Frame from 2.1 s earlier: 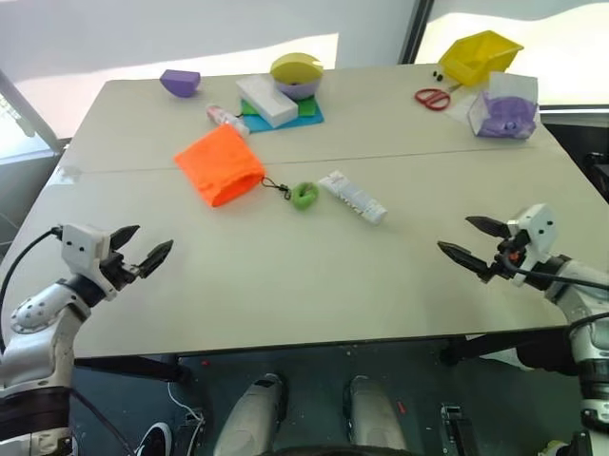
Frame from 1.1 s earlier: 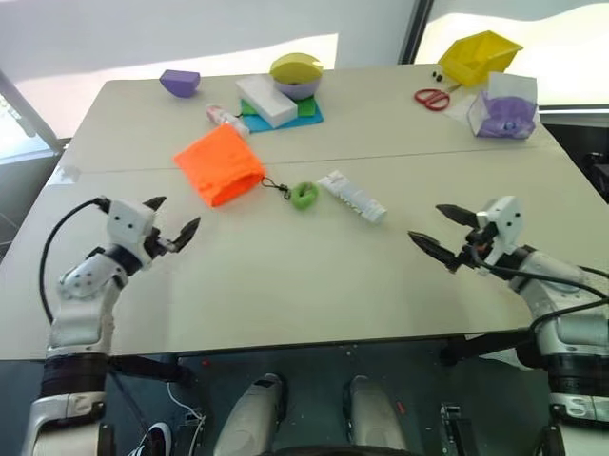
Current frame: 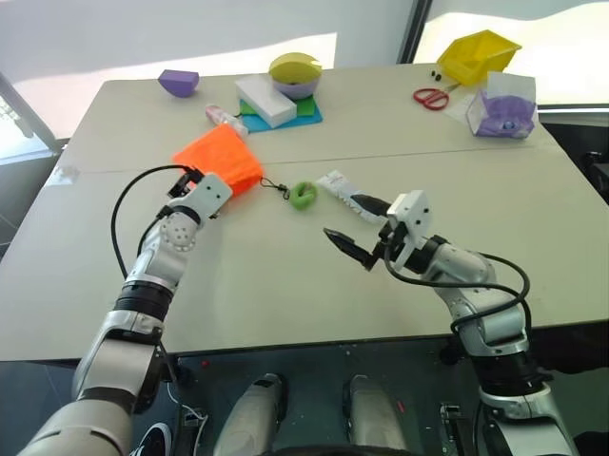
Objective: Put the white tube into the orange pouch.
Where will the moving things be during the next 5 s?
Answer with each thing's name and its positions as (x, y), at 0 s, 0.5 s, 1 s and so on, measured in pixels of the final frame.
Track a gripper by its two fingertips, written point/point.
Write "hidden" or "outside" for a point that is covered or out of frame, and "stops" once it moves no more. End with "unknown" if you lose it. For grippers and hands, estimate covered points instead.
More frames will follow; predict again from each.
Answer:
orange drawstring pouch: (220, 165) (217, 166) (212, 177) (207, 192) (209, 195) (209, 195) (209, 195) (209, 194) (209, 193) (208, 193) (202, 197)
white tube: (353, 197) (353, 197) (353, 197) (353, 197) (353, 197) (353, 197) (342, 203) (298, 224) (260, 228) (235, 222) (238, 221)
green plush charm: (304, 196) (304, 196) (301, 195) (298, 195) (296, 195) (296, 195) (296, 195) (296, 195) (295, 195) (293, 195) (283, 197)
left gripper: (209, 182)/(229, 200) (219, 190)/(224, 196) (214, 204)/(219, 208) (211, 219)/(215, 223) (224, 215)/(229, 219) (227, 215)/(232, 220) (227, 217)/(232, 221) (227, 216)/(232, 221) (228, 213)/(232, 218) (228, 211)/(233, 216) (225, 215)/(229, 219)
right gripper: (350, 197)/(323, 228) (350, 194)/(323, 226) (354, 190)/(326, 222) (362, 186)/(334, 216) (377, 189)/(348, 210) (381, 200)/(354, 215) (372, 211)/(353, 220) (334, 226)/(320, 247) (293, 229)/(279, 247) (265, 223)/(252, 240) (268, 221)/(256, 238)

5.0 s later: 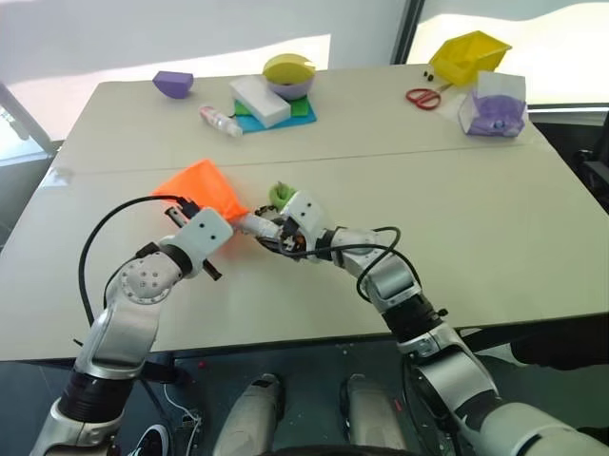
orange drawstring pouch: (202, 197) (188, 214) (188, 219) (181, 228) (175, 237) (171, 246) stops
white tube: (238, 221) (215, 226) (211, 231) (204, 241) (197, 252) (192, 262) (195, 260) stops
green plush charm: (283, 197) (271, 197) (271, 197) (268, 198) (265, 200) (263, 201) stops
left gripper: (225, 215)/(229, 219) (218, 224)/(222, 229) (222, 224)/(226, 229) (221, 230)/(224, 235) (220, 238)/(224, 243) (222, 248)/(226, 253) (222, 250)/(226, 255) (223, 252)/(226, 256) (224, 253)/(227, 258) (227, 256)/(230, 260) (230, 255)/(233, 260)
right gripper: (268, 221)/(256, 238) (244, 225)/(231, 243) (244, 229)/(234, 247) (234, 241)/(223, 261) (223, 257)/(213, 276) (215, 271)/(206, 289) (220, 244)/(209, 273) (225, 218)/(213, 257) (228, 203)/(215, 249) (223, 212)/(216, 252) (219, 236)/(218, 241)

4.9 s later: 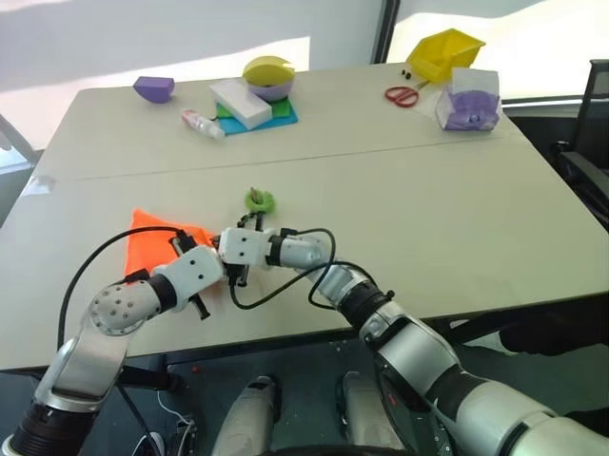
orange drawstring pouch: (169, 248) (184, 247) (232, 240) (259, 244) stops
white tube: (197, 257) (205, 258) (241, 263) (260, 273) stops
green plush charm: (260, 201) (260, 201) (275, 211) (299, 227) (301, 228) (300, 229) (300, 229) (295, 230) (333, 217) (347, 219) (354, 219)
left gripper: (228, 256)/(231, 260) (238, 254)/(242, 257) (263, 257)/(266, 263) (275, 266)/(273, 273) (263, 268)/(262, 275) (256, 268)/(255, 276) (260, 266)/(258, 273) (260, 265)/(258, 273) (257, 262)/(258, 269) (252, 239)/(256, 249) (242, 215)/(251, 228)
right gripper: (211, 237)/(210, 243) (248, 230)/(248, 235) (295, 253)/(295, 257) (318, 272)/(317, 282) (318, 256)/(316, 281) (325, 206)/(317, 238) (311, 204)/(299, 231) (303, 224)/(296, 241) (336, 218)/(332, 223) (349, 223)/(345, 228) (355, 223)/(351, 228)

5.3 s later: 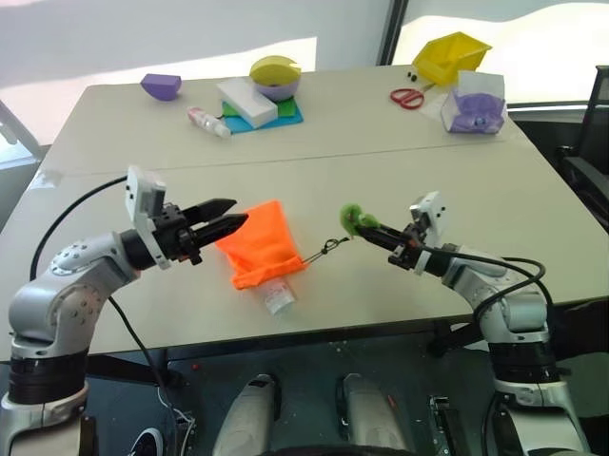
white tube: (260, 274) (261, 273) (262, 273) (263, 273) (263, 273) (263, 273) (263, 273) (262, 272) (261, 272) (260, 271) (247, 257)
green plush charm: (358, 219) (362, 219) (360, 222) (359, 225) (357, 231) (358, 239) (360, 249) stops
left gripper: (237, 201)/(248, 216) (249, 202)/(261, 217) (266, 206)/(278, 222) (281, 219)/(291, 236) (281, 228)/(290, 246) (272, 246)/(281, 267) (261, 267)/(269, 291) (261, 273)/(268, 293) (261, 271)/(267, 285) (261, 269)/(266, 277) (255, 282)/(260, 286)
right gripper: (359, 223)/(355, 228) (363, 222)/(359, 227) (363, 225)/(359, 229) (362, 228)/(358, 233) (360, 234)/(356, 239) (348, 252)/(343, 272) (333, 274)/(328, 310) (321, 290)/(318, 321) (309, 298)/(306, 317) (296, 306)/(294, 312) (276, 287)/(275, 291)

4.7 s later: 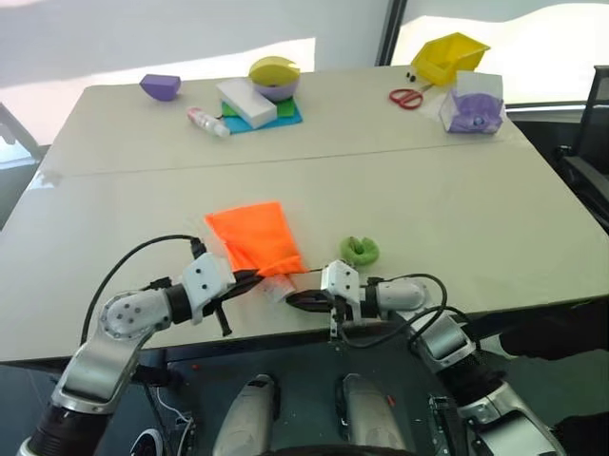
orange drawstring pouch: (257, 241) (246, 246) stops
white tube: (258, 263) (240, 254) (241, 254) (241, 254) hidden hidden hidden hidden hidden hidden hidden
green plush charm: (359, 251) (355, 251) (359, 252) (359, 252) (354, 250) (350, 247) (347, 243) (348, 233) (349, 222) (349, 214) (348, 214)
left gripper: (260, 271)/(265, 276) (252, 289)/(257, 293) (249, 290)/(254, 294) (246, 293)/(251, 297) (243, 282)/(250, 292) (242, 272)/(252, 288) (245, 260)/(256, 283) (273, 254)/(281, 271) (301, 247)/(306, 259) (320, 239)/(324, 250) (317, 238)/(322, 249)
right gripper: (286, 297)/(285, 301) (269, 280)/(268, 284) (285, 280)/(284, 285) (349, 217)/(333, 246) (354, 228)/(341, 250) (350, 239)/(341, 251) (346, 246)/(342, 250) (346, 236)/(342, 239) (346, 225)/(342, 229) (346, 217)/(342, 220) (345, 217)/(341, 220)

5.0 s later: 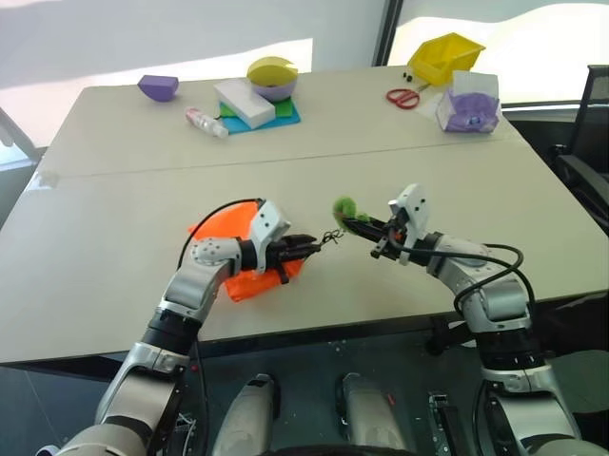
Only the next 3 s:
orange drawstring pouch: (245, 250) (245, 250) (244, 250) (243, 250) (233, 249) (239, 250) (242, 253)
green plush charm: (348, 214) (347, 214) (346, 214) (345, 214) (366, 195) (374, 185) (372, 224)
left gripper: (317, 238)/(322, 249) (316, 242)/(320, 252) (317, 246)/(320, 254) (318, 250)/(320, 256) (269, 276)/(270, 284) (273, 270)/(271, 279) (235, 192)/(252, 219)
right gripper: (345, 217)/(341, 220) (345, 217)/(340, 220) (344, 217)/(339, 220) (344, 217)/(339, 220) (366, 193)/(363, 197) (375, 183)/(370, 188) (388, 186)/(365, 211)

